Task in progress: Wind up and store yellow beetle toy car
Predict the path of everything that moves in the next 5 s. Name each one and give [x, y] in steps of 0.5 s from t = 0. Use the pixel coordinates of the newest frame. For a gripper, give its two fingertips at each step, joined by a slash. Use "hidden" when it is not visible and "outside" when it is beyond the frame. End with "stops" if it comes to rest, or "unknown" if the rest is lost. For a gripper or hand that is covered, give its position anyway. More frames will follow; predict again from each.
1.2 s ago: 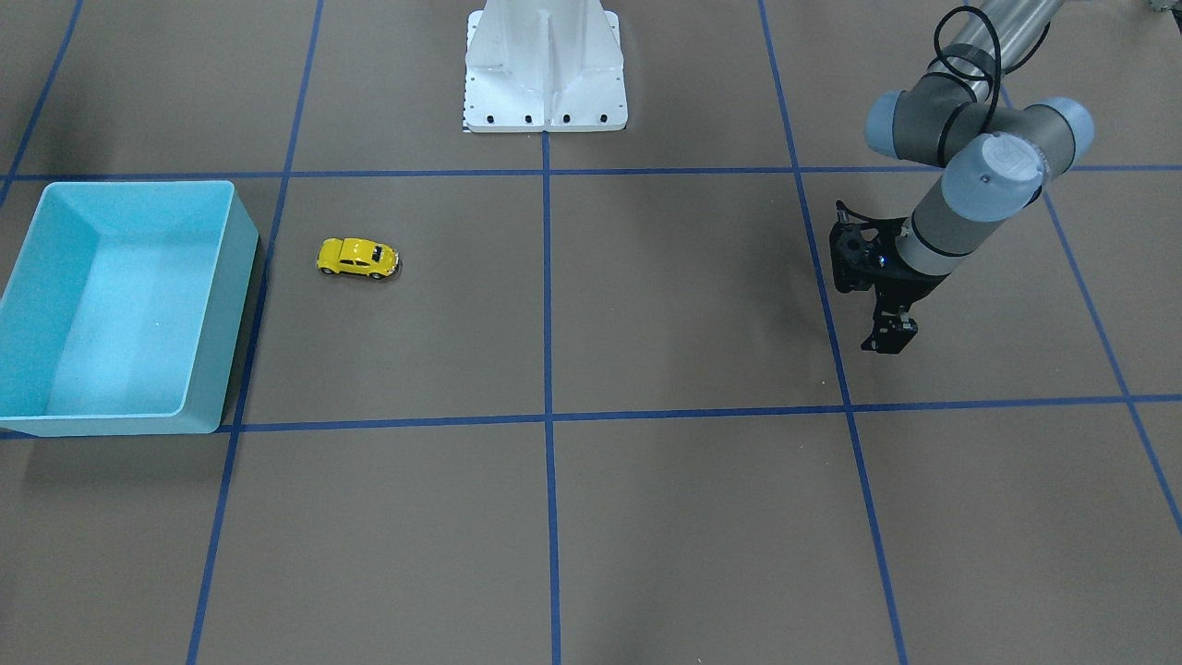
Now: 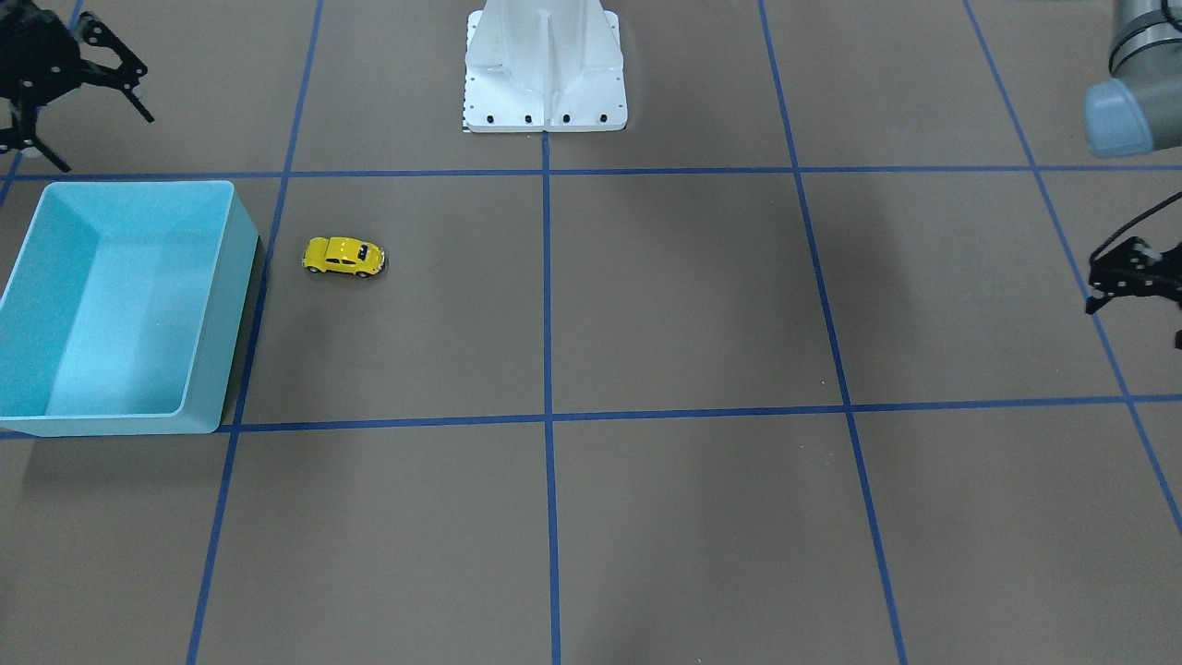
yellow beetle toy car: [345, 257] [345, 257] [345, 257] [345, 257] [346, 257] [347, 256] [348, 255] [327, 237] [282, 202] [224, 233] [165, 274]
robot's left gripper: outside/[1151, 298] outside outside outside outside outside stops
robot's right gripper: [185, 122]/[117, 171] [260, 165]/[225, 218] [302, 214]/[277, 267] [333, 209]/[310, 260] [350, 219]/[330, 269] [359, 228]/[340, 277] [357, 242]/[345, 274] [365, 229]/[354, 254] [310, 189]/[295, 218] [150, 183]/[136, 214] [104, 272]/[92, 303]

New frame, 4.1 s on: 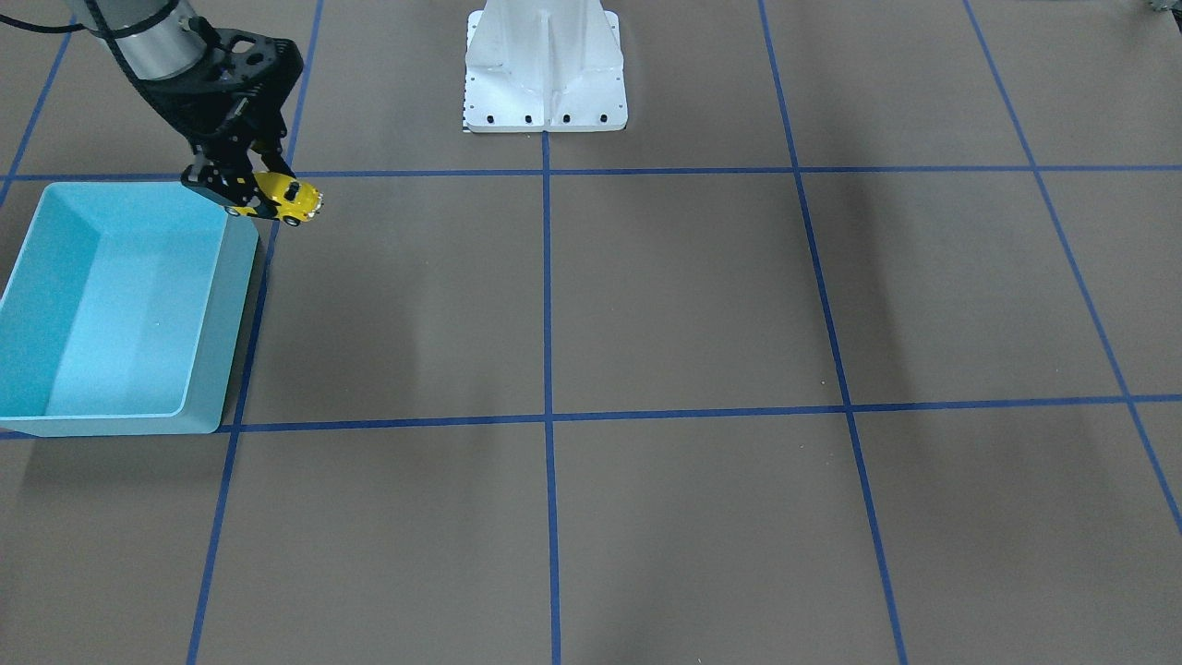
yellow beetle toy car: [277, 198] [217, 238] [158, 278] [101, 318] [137, 319] [151, 332] stops
robot's right gripper: [295, 185]/[280, 214] [135, 191]/[123, 222] [104, 276]/[92, 307] [111, 307]/[101, 338] [141, 305]/[132, 335] [152, 299]/[142, 333] [155, 267]/[128, 329] [55, 279]/outside outside outside outside

